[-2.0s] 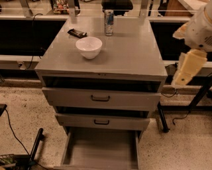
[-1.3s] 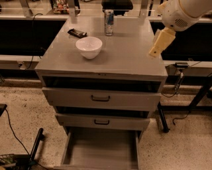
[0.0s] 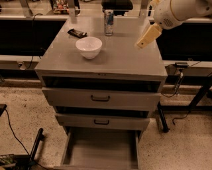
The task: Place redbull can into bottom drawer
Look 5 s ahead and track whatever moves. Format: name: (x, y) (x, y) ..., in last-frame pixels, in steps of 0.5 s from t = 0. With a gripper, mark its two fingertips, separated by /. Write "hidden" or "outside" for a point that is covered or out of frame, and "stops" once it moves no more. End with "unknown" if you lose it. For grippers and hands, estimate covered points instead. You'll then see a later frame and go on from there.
yellow robot gripper: (138, 48)/(136, 44) (133, 41)/(131, 38) (127, 35)/(125, 32) (121, 26)/(120, 22) (121, 13)/(119, 10) (121, 5)/(120, 3) (116, 8)/(115, 6) (109, 13)/(108, 10) (106, 15)/(105, 12) (103, 16)/(103, 13) (100, 18)/(101, 15)

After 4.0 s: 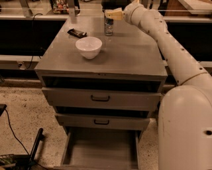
Red Bull can: (109, 23) (109, 23) (109, 23) (109, 23) (108, 23) (108, 23) (108, 16) (108, 9) (111, 11) (118, 22) (121, 33)
yellow robot gripper: (106, 15)/(105, 12) (103, 16)/(103, 13) (100, 18)/(101, 15) (97, 20)/(99, 17) (99, 19)/(102, 16) (102, 17)/(105, 14) (102, 9)/(105, 7) (103, 1)/(106, 0) (106, 1)/(109, 0) (114, 11)/(116, 8) (117, 24)/(119, 17)

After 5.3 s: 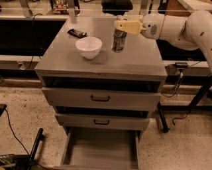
Red Bull can: (120, 34) (114, 51) (111, 74) (111, 77) (122, 100) (116, 125) (114, 127) (110, 134) (107, 140) (107, 142) (107, 147)
yellow robot gripper: (116, 25)/(118, 18) (108, 44)/(110, 33) (105, 70)/(104, 57) (105, 75)/(105, 62) (116, 100)/(118, 87) (111, 125)/(113, 111) (108, 128)/(110, 115) (105, 136)/(107, 123) (102, 144)/(104, 131) (103, 147)/(104, 134) (103, 153)/(104, 140)

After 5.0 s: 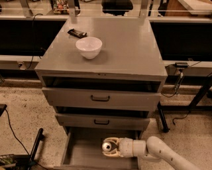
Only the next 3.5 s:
Red Bull can: (107, 147) (107, 149) (107, 149) (108, 148) (108, 148) (106, 148) (100, 148) (96, 148)
yellow robot gripper: (103, 153)/(104, 140) (104, 155)/(104, 143) (104, 154)/(105, 143) (105, 153)/(106, 142) (104, 152)/(106, 142) (105, 154)/(106, 141) (106, 160)/(109, 136) (106, 163)/(110, 133)

